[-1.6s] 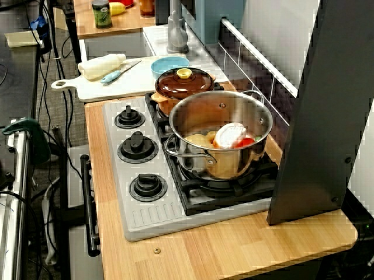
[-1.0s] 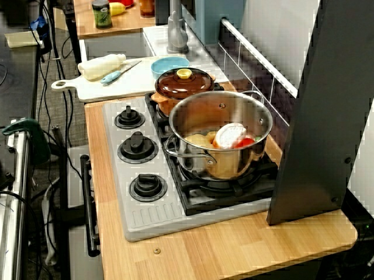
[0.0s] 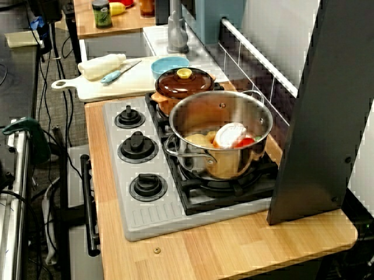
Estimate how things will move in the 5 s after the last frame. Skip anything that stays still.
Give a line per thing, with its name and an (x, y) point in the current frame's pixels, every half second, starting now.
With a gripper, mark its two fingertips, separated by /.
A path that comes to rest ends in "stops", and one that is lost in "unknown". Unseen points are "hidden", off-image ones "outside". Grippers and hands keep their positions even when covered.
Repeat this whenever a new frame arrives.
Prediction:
black robot gripper: (53, 22)/(37, 16) (75, 32)/(57, 24) (90, 40)/(72, 31) (95, 47)/(78, 37) (101, 52)/(85, 40) (108, 52)/(93, 42) (115, 52)/(102, 44) (118, 53)/(105, 45) (121, 54)/(108, 47) (123, 56)/(109, 48) (124, 58)/(110, 50)

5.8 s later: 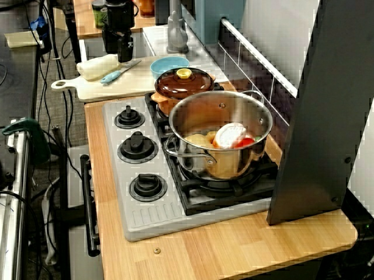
white plastic milk jug: (100, 66) (98, 66) (96, 66) (96, 67) (96, 67) (96, 65) (97, 62) (97, 59) (100, 52) (103, 42) (105, 38)
black robot gripper: (125, 62)/(111, 54) (124, 62)/(112, 54) (122, 62)/(113, 55) (122, 62)/(113, 56) (122, 62)/(114, 55) (122, 60)/(114, 54) (122, 57)/(115, 51) (123, 53)/(115, 47) (126, 46)/(118, 41) (130, 35)/(122, 29) (133, 30)/(124, 25)

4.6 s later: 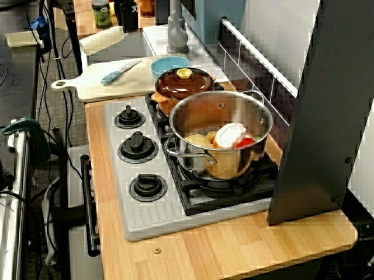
white plastic milk jug: (103, 40) (106, 38) (108, 36) (108, 33) (109, 30) (106, 26) (103, 25) (102, 22) (103, 18) (106, 16) (112, 15)
black robot gripper: (130, 32)/(122, 26) (134, 30)/(125, 24) (136, 27)/(127, 21) (138, 21)/(129, 16) (139, 16)/(130, 12) (135, 8)/(126, 3) (129, 4)/(120, 0) outside outside outside outside

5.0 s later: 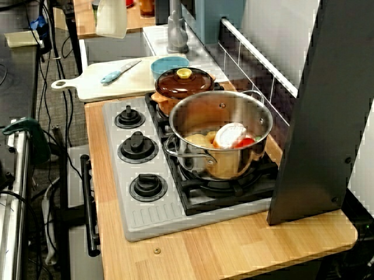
white plastic milk jug: (112, 15) (116, 21) (120, 28) (128, 35) (130, 43) (132, 49) (136, 56) (137, 61) (136, 58) (133, 52) (132, 52)
black robot gripper: outside outside (129, 2)/(124, 0) (137, 9)/(133, 3) (142, 16)/(138, 9) (145, 23)/(141, 15) (150, 31)/(147, 24) (154, 37)/(150, 30) (152, 34)/(149, 27) (148, 26)/(145, 19) (146, 25)/(143, 18)

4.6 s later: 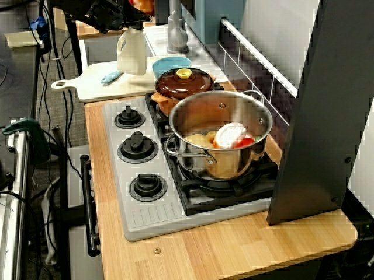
white plastic milk jug: (132, 51) (132, 52) (131, 52) (131, 55) (131, 58) (132, 60) (133, 61) (131, 62) (130, 63) stops
black robot gripper: (147, 24)/(144, 17) (146, 25)/(143, 18) (146, 25)/(142, 19) (146, 29)/(143, 23) (147, 33)/(143, 27) (148, 34)/(144, 28) (148, 35)/(144, 29) (149, 36)/(145, 27) (149, 37)/(145, 26) (149, 35)/(143, 22) (147, 30)/(140, 17)

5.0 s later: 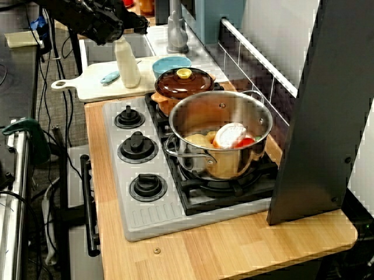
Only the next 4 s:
black robot gripper: (147, 30)/(140, 17) (144, 22)/(135, 10) (141, 13)/(130, 4) (138, 6)/(126, 0) outside outside outside outside outside

